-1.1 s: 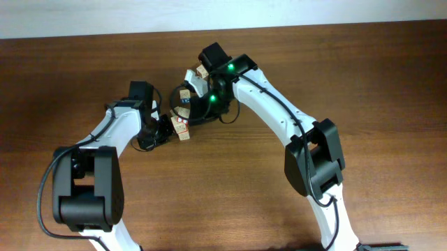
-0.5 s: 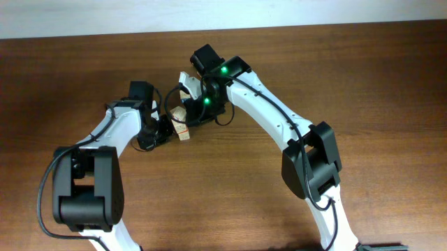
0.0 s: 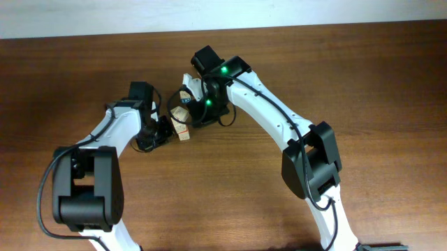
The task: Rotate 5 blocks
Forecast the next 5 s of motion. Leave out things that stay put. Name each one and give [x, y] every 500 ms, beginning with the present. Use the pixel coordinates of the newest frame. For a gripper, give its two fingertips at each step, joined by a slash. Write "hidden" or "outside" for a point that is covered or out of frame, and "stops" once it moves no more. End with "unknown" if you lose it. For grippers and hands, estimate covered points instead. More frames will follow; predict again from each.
robot's left gripper: [167, 142]/[167, 142] [158, 142]/[158, 142] [158, 142]/[158, 142] [158, 142]/[158, 142] [158, 142]/[158, 142] [158, 142]/[158, 142] [158, 142]/[158, 142] [158, 142]/[158, 142] [143, 136]/[143, 136] [90, 100]/[95, 97] [52, 139]/[95, 118]
robot's right gripper: [194, 126]/[195, 126] [200, 114]/[201, 114] [195, 111]/[195, 111] [193, 114]/[194, 113] [191, 115]/[192, 115] [190, 116]/[191, 116] [187, 117]/[187, 117] [183, 118]/[184, 118] [195, 87]/[204, 82] [240, 58]/[271, 51] [307, 56]/[350, 44]

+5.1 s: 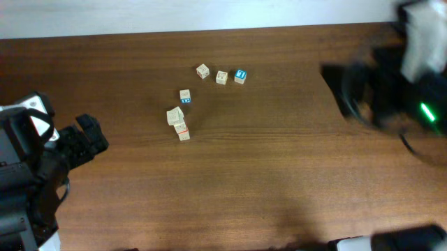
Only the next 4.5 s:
robot's left gripper: [53, 144]/[96, 122] [58, 158]/[102, 136] [58, 158]/[102, 136] [59, 158]/[102, 136] [59, 158]/[102, 136] [59, 158]/[102, 136] [68, 150]/[110, 133] [99, 155]/[141, 153] [98, 163]/[138, 159] [98, 163]/[138, 159]
robot's right gripper: [325, 74]/[373, 56] [379, 133]/outside [315, 127]/[360, 105] [292, 164]/[325, 146] stops

